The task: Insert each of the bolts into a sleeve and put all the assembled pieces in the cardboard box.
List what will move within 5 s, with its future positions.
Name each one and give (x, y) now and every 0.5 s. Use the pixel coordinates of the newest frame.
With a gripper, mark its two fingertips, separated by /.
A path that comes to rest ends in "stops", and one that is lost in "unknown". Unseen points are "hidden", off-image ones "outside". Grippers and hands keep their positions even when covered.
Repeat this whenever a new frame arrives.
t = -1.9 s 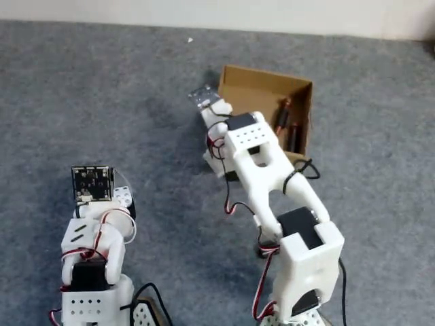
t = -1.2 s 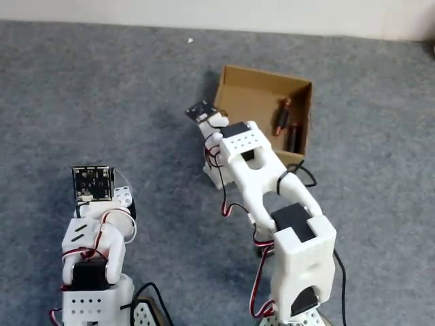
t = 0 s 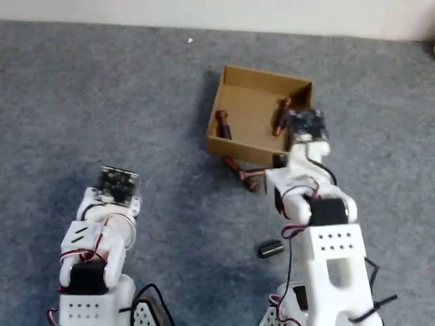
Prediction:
copper bolt: (241, 174) (241, 174) (241, 174) (241, 174) (242, 174) hidden (225, 197) (218, 201) (214, 202) (214, 202) hidden
copper bolt: (259, 173) (259, 173) (259, 173) (259, 173) (260, 173) hidden (238, 196) (223, 195) hidden hidden hidden
black sleeve: (280, 163) (328, 153) (346, 152) (350, 153) stops
left gripper: (120, 200)/(128, 202) (160, 198)/(170, 210) (200, 177)/(210, 195) (226, 167)/(234, 186) (238, 166)/(243, 183) (244, 172)/(245, 183) (236, 184)/(235, 193) (214, 189)/(214, 197) (197, 184)/(200, 201) (208, 188)/(209, 207) (218, 198)/(216, 213)
right gripper: (273, 164)/(287, 164) (320, 152)/(335, 158) (337, 151)/(352, 159) (341, 151)/(355, 160) stops

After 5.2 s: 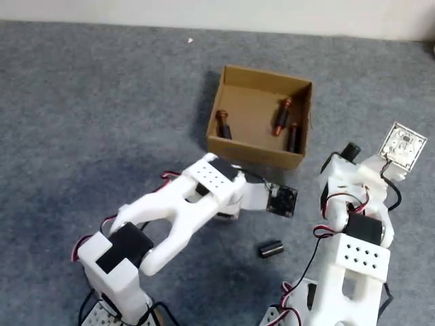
copper bolt: hidden hidden hidden hidden (193, 166) (181, 156) (186, 151) (196, 152) (203, 157) (206, 161) (207, 163)
black sleeve: (350, 153) (350, 153) (346, 156) (323, 153) (291, 156) (240, 174) (219, 185) (213, 193) (213, 197) stops
left gripper: (222, 202)/(217, 215) (222, 205)/(217, 213) (216, 182)/(220, 190) (200, 182)/(206, 188) (191, 165)/(200, 168) (174, 149)/(186, 152) (178, 144)/(191, 146) (188, 146)/(201, 148) (196, 151)/(209, 153) (199, 154)/(213, 157) (201, 156)/(215, 159)
right gripper: (341, 151)/(355, 160) (341, 151)/(355, 160) (337, 155)/(351, 163) (314, 154)/(329, 159) (283, 160)/(299, 160) (232, 179)/(248, 175) (212, 190)/(227, 185) (206, 198)/(220, 190) stops

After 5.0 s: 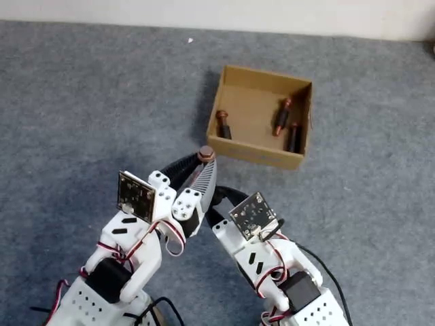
copper bolt: (207, 163) (219, 174) (229, 180) (241, 176) (252, 164) (258, 129) (269, 102) (268, 119) hidden hidden (273, 123)
black sleeve: (215, 196) (222, 188) (229, 186) (241, 182) (253, 170) (260, 134) (270, 106) (268, 117) hidden hidden (273, 116)
left gripper: (201, 156)/(215, 159) (214, 171)/(230, 176) (212, 177)/(235, 188) (165, 185)/(185, 192) (117, 194)/(131, 194) (105, 195)/(116, 193) stops
right gripper: (208, 200)/(222, 191) (216, 191)/(231, 183) (222, 187)/(238, 179) (233, 182)/(249, 175) (245, 171)/(261, 165) (252, 139)/(267, 134) (264, 109)/(277, 105) (261, 117)/(277, 113) (265, 127)/(282, 119) (271, 150)/(287, 137) (277, 218)/(286, 201)

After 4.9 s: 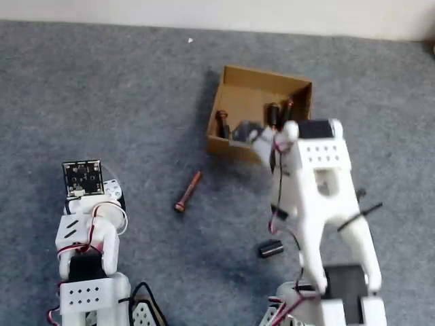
black sleeve: (271, 249) hidden hidden hidden (250, 190) (258, 187) (265, 185) (269, 184) stops
left gripper: (105, 195)/(116, 193) (105, 195)/(116, 193) (105, 195)/(116, 193) (105, 195)/(116, 193) (105, 195)/(117, 194) (109, 198)/(121, 198) (112, 201)/(125, 203) (113, 206)/(127, 210) (147, 197)/(165, 207) (168, 192)/(184, 202) (178, 189)/(190, 196)
right gripper: (279, 207)/(290, 192) (271, 260)/(271, 240) (270, 253)/(269, 239) (258, 230)/(266, 219) (244, 194)/(258, 190) (251, 191)/(265, 188) (258, 189)/(272, 186) (262, 187)/(276, 185) stops

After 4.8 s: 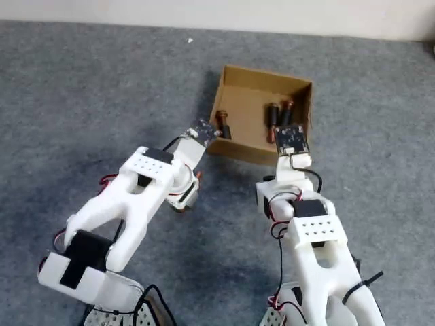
copper bolt: (188, 192) (183, 188) (167, 180) (153, 185) (152, 191) (151, 194) stops
left gripper: (177, 191)/(192, 200) (179, 187)/(188, 191) (162, 182)/(171, 182) (152, 190)/(156, 181) (153, 197)/(155, 185) (148, 198)/(155, 183) (132, 195)/(162, 174) (126, 185)/(162, 196) (134, 177)/(148, 214) (146, 181)/(149, 217) (156, 190)/(159, 217)

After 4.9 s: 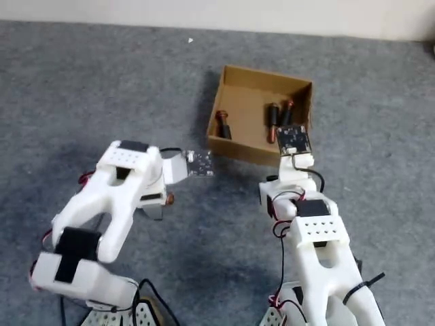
copper bolt: (151, 196) hidden hidden hidden hidden hidden hidden hidden (156, 151) (177, 141) (216, 160)
black sleeve: (273, 183) (273, 183) (273, 183) (273, 183) (273, 183) (275, 183) (267, 182) (258, 182) (249, 180) (238, 173) (233, 175)
left gripper: (156, 190)/(159, 219) (157, 191)/(160, 210) (157, 192)/(160, 202) (155, 185)/(162, 192) (156, 188)/(164, 192) (156, 188)/(164, 191) (152, 175)/(163, 177) (149, 161)/(162, 162) (148, 147)/(162, 147) (163, 135)/(179, 137) (203, 154)/(219, 155)
right gripper: (266, 187)/(280, 185) (266, 187)/(280, 185) (266, 187)/(280, 185) (266, 187)/(280, 185) (266, 187)/(280, 185) (268, 186)/(283, 184) (259, 184)/(274, 182) (250, 183)/(266, 179) (240, 179)/(257, 175) (229, 172)/(246, 168) (224, 175)/(240, 169)

